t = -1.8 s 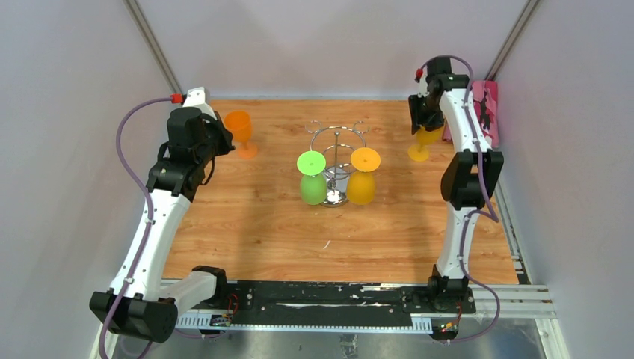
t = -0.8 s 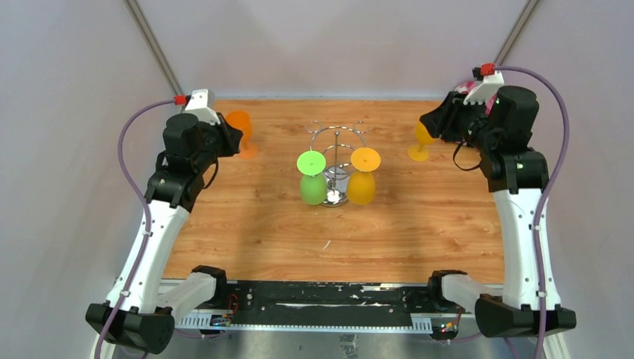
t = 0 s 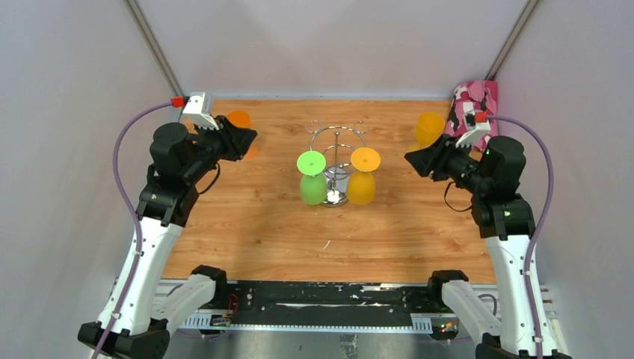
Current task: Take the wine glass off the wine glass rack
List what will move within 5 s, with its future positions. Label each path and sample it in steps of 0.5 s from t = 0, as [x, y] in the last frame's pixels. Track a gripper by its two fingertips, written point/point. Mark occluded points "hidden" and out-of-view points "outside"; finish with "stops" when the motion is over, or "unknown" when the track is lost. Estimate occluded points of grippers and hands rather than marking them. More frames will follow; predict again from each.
yellow wine glass: [363, 181] [363, 181] [363, 181] [363, 181] [362, 181] [365, 175] [366, 173] [367, 174] [371, 173] [381, 162] [392, 150]
robot's left gripper: [251, 131]/[256, 131] [257, 129]/[262, 130] [258, 131]/[263, 131] [258, 131]/[263, 132] [258, 132]/[263, 133] [258, 134]/[263, 134] [258, 134]/[263, 134] [258, 134]/[263, 134] [259, 134]/[263, 135] [259, 134]/[264, 135] [267, 134]/[271, 134]
robot's right gripper: [406, 154]/[416, 154] [388, 157]/[393, 158] [383, 159]/[386, 161] [381, 156]/[383, 158] [371, 158]/[373, 160] [369, 156]/[370, 157] [370, 156]/[370, 156] [371, 159]/[371, 159] [373, 163]/[373, 163] [380, 171]/[380, 171] [394, 164]/[394, 164]

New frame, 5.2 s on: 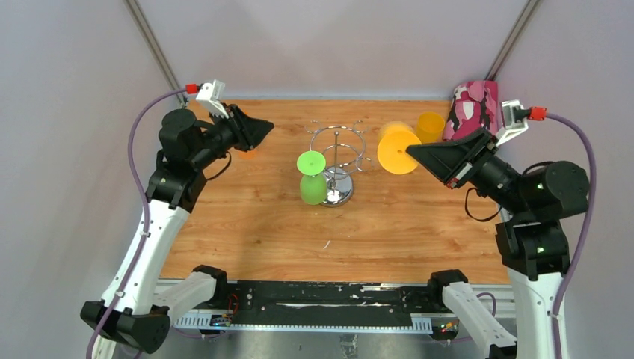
yellow wine glass: [397, 145] [369, 119] [342, 115] [329, 130] [333, 126] [334, 125] [331, 130] [320, 138] [296, 152] [273, 165] [267, 159]
robot's left gripper: [268, 123]/[273, 123] [292, 107]/[294, 110] [302, 109]/[299, 113] [291, 130]/[286, 139] [293, 136]/[289, 143] [294, 137]/[289, 145] [295, 134]/[291, 142] [296, 133]/[292, 141] [287, 138]/[282, 146] [267, 177]/[262, 187] [268, 171]/[268, 173]
robot's right gripper: [407, 143]/[407, 143] [392, 101]/[392, 101] [389, 128]/[389, 128] [379, 134]/[379, 134] [382, 136]/[382, 136] [377, 138]/[377, 138] [373, 143]/[373, 143] [370, 147]/[370, 147] [353, 152]/[353, 152] [327, 155]/[327, 155] [321, 150]/[321, 150]

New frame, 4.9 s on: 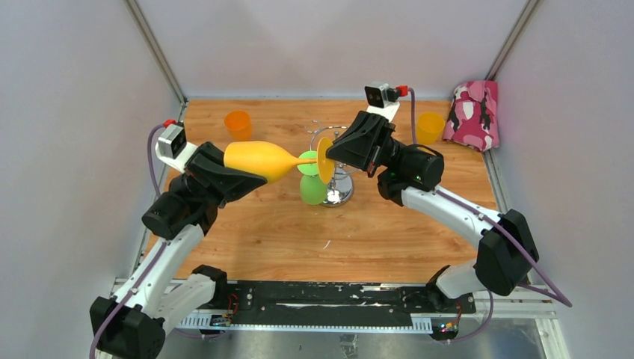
yellow wine glass: [268, 162] [257, 140] [210, 97] [214, 147] [231, 164] [233, 167] [237, 167] stops
robot's left gripper: [268, 172]/[268, 174] [268, 152]/[267, 153] [225, 102]/[226, 102] [221, 148]/[223, 148] [245, 162]/[246, 162] [247, 164]/[248, 164] [249, 170]/[251, 170] [246, 169]/[254, 169] [238, 150]/[248, 150] [233, 132]/[244, 132] [273, 157]/[279, 156]
robot's right gripper: [321, 151]/[321, 151] [337, 152]/[320, 144] [370, 149]/[356, 139] [380, 154]/[374, 140] [371, 148]/[375, 140] [371, 149]/[378, 143] [371, 149]/[378, 143] [369, 149]/[376, 143] [369, 149]/[375, 143] [367, 151]/[373, 147] [367, 153]/[373, 148]

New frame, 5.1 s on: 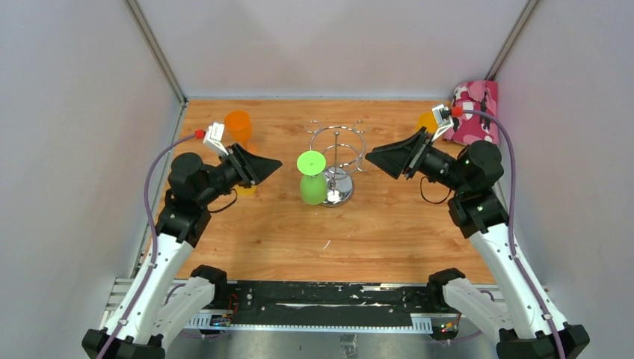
green wine glass: [313, 181] [313, 181] [313, 181] [313, 181] [312, 181] [307, 176] [304, 177] [303, 180] [295, 184] [289, 177] [298, 170]
robot's left gripper: [276, 163]/[281, 161] [280, 164]/[285, 161] [289, 160]/[294, 156] [296, 159]/[301, 157] [302, 158]/[304, 157] [304, 155]/[305, 155] [302, 160]/[302, 160] [299, 166]/[299, 166] [288, 172]/[288, 172] [259, 178]/[259, 178] [262, 161]/[261, 161]
robot's right gripper: [367, 153]/[373, 148] [366, 155]/[372, 151] [367, 155]/[373, 151] [366, 155]/[372, 151] [365, 155]/[372, 151] [365, 154]/[372, 151] [366, 154]/[372, 151] [365, 153]/[371, 151] [365, 154]/[371, 151] [358, 167]/[359, 162] [350, 182]/[339, 171]

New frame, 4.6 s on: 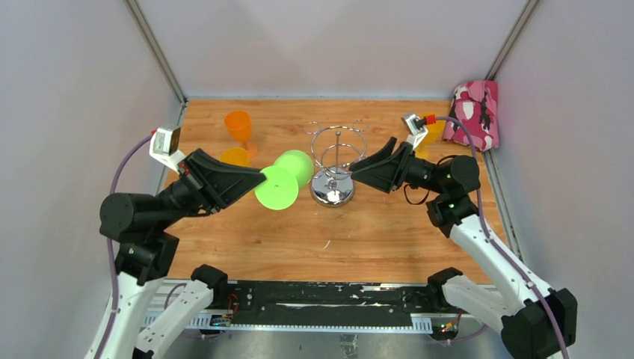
green wine glass: [288, 175] [300, 169] [308, 169] [310, 174] [318, 164] [318, 162] [321, 167] [361, 177] [409, 166] [431, 180] [429, 190]
robot's left gripper: [266, 171]/[265, 171] [253, 166]/[252, 167] [253, 174]/[252, 175] [261, 175]/[260, 176] [273, 163]/[272, 164] [267, 158]/[266, 158] [281, 157]/[264, 168] [261, 129]/[262, 133] [238, 139]/[239, 139] [230, 148]/[230, 148] [229, 150]/[229, 150]
robot's right gripper: [352, 173]/[349, 166] [347, 180]/[337, 170] [356, 181]/[343, 166] [353, 175]/[339, 160] [326, 179]/[312, 169] [323, 178]/[323, 177] [320, 177]/[319, 177] [360, 192]/[360, 192] [408, 153]/[409, 153] [426, 186]/[427, 186] [420, 193]/[421, 193]

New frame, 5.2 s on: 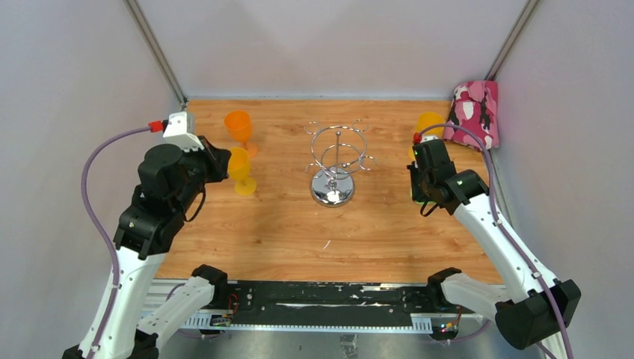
green wine glass: [428, 189] [428, 189] [421, 191] [418, 187] [407, 164] [396, 141] [392, 133] [389, 139] stops
robot's right gripper: [419, 192]/[420, 192] [418, 191]/[419, 191] [410, 195]/[411, 195] [409, 194]/[410, 194] [397, 163]/[397, 163] [382, 135]/[382, 135] [383, 137]/[384, 136] [380, 145]/[380, 145] [378, 145]/[380, 144] [375, 145]/[384, 142] [380, 127]/[391, 123]

